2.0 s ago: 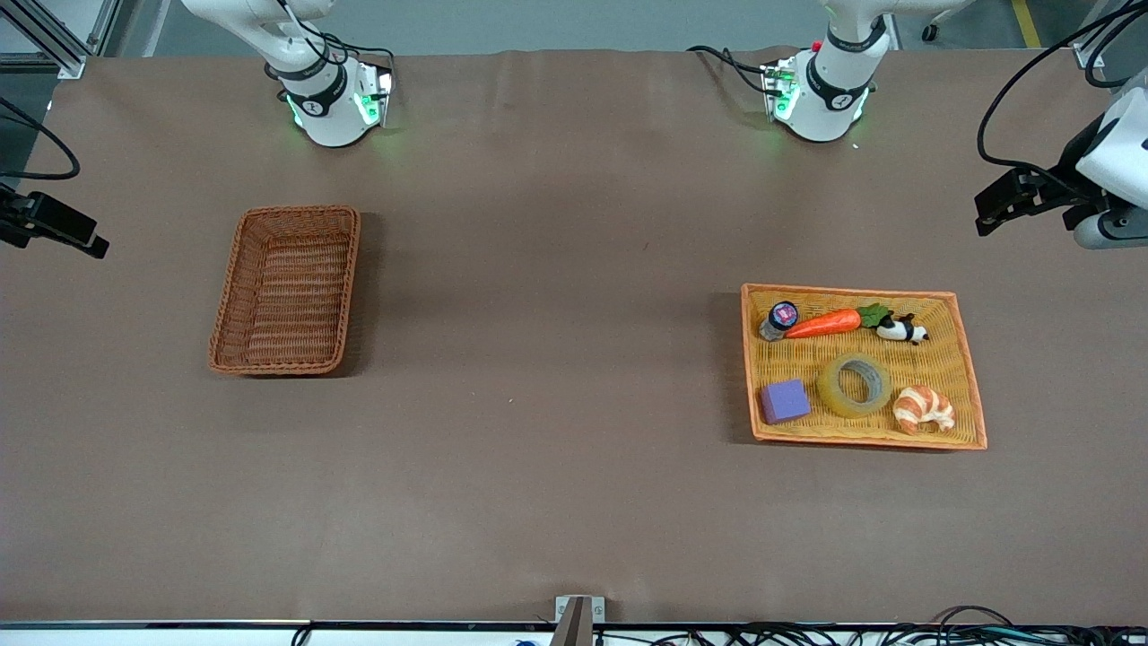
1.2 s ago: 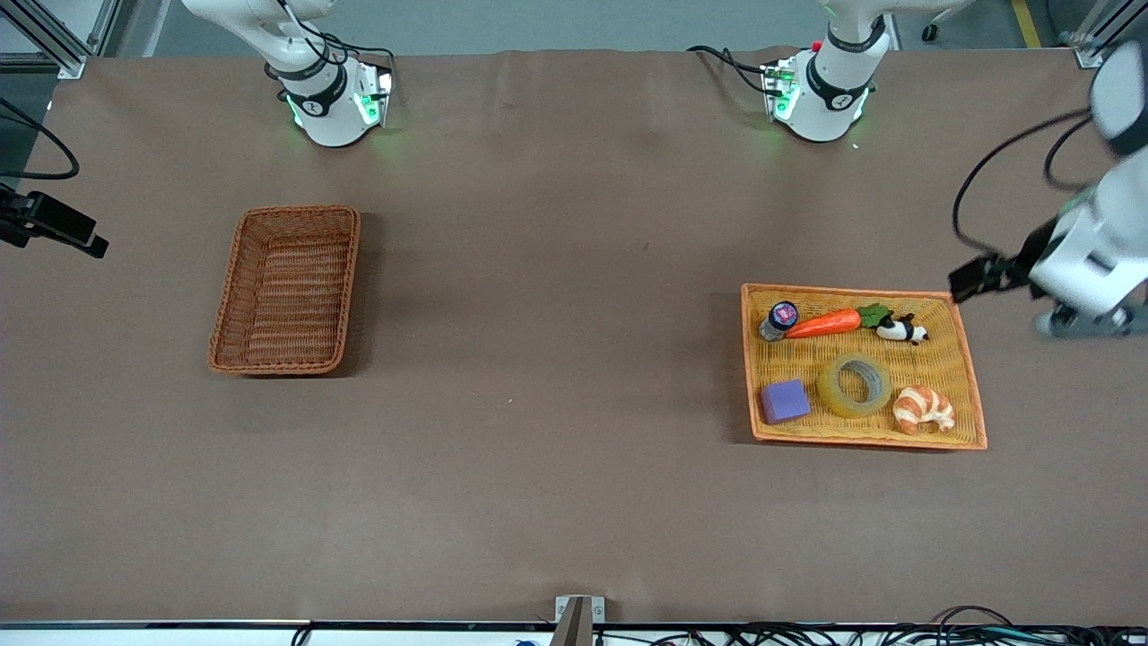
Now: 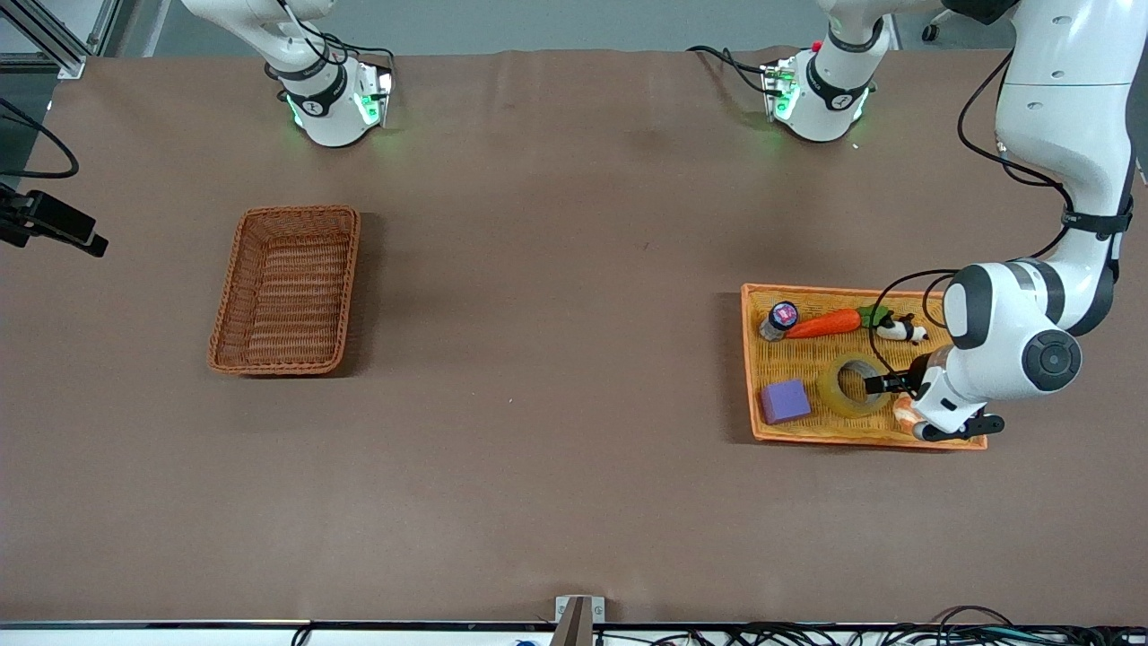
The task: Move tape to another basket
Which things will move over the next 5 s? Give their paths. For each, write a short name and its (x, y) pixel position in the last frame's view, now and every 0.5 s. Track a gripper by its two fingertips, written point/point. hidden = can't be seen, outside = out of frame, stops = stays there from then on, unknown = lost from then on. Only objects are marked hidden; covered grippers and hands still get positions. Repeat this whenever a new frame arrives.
yellowish tape roll: (854, 386) (854, 386) (857, 382) (710, 356) (577, 332) (562, 333) (547, 333) stops
robot's left gripper: (869, 386)/(913, 379) (871, 381)/(888, 379) (883, 381)/(894, 380) (739, 342)/(752, 341) (587, 323)/(598, 322) (554, 322)/(564, 321) (546, 339)/(581, 335) (719, 358)/(784, 344) (928, 298)/(1005, 288) (974, 245)/(1054, 238) (975, 235)/(1054, 228)
robot's right gripper: (30, 240)/(102, 249) (30, 240)/(102, 249) (30, 240)/(102, 249) (30, 240)/(101, 249) (30, 240)/(101, 249) (30, 240)/(102, 248) (74, 247)/(142, 249) (301, 281)/(364, 278) (457, 312)/(511, 308) (483, 327)/(532, 319) (491, 338)/(538, 329)

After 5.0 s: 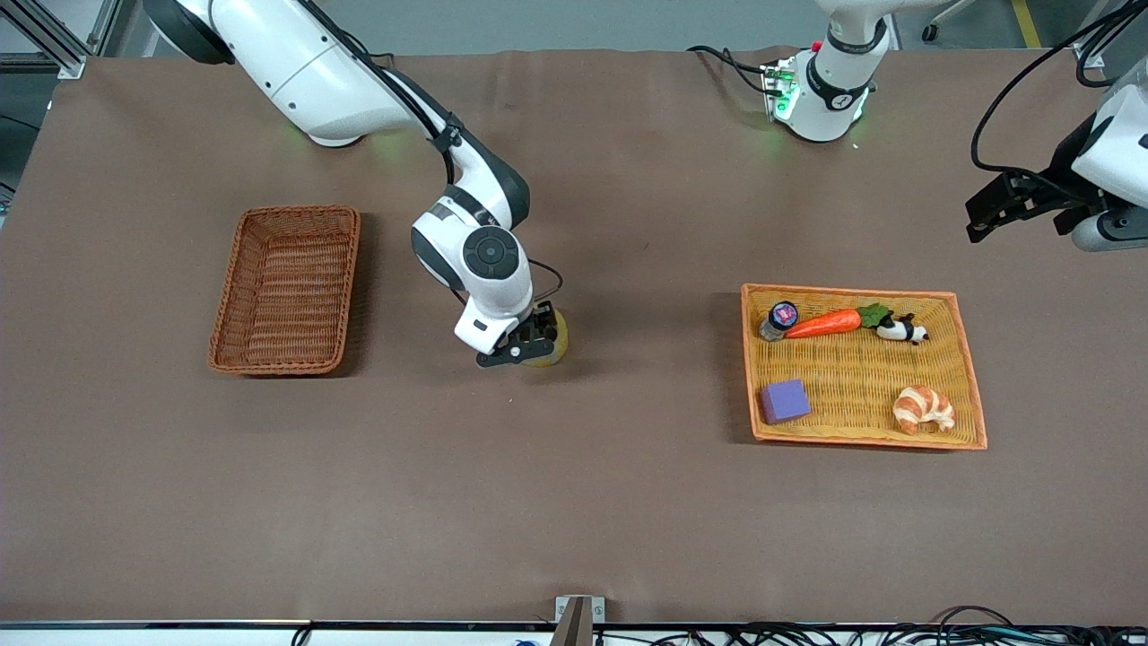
yellowish tape roll: (538, 334) (538, 334) (540, 334) (492, 339) (355, 328) (258, 298) (282, 277) (288, 278) (294, 280) stops
robot's left gripper: (975, 235)/(1054, 228) (968, 234)/(1047, 228) (953, 229)/(1032, 226) (965, 230)/(1043, 226) (962, 229)/(1038, 227) (959, 228)/(1036, 227) stops
robot's right gripper: (491, 338)/(538, 329) (495, 345)/(535, 336) (509, 343)/(521, 342) (475, 348)/(486, 348) (315, 332)/(329, 331) (217, 309)/(230, 306) (252, 291)/(263, 288) (265, 291)/(275, 288) (253, 299)/(287, 288) (164, 307)/(221, 298) (31, 290)/(109, 291)

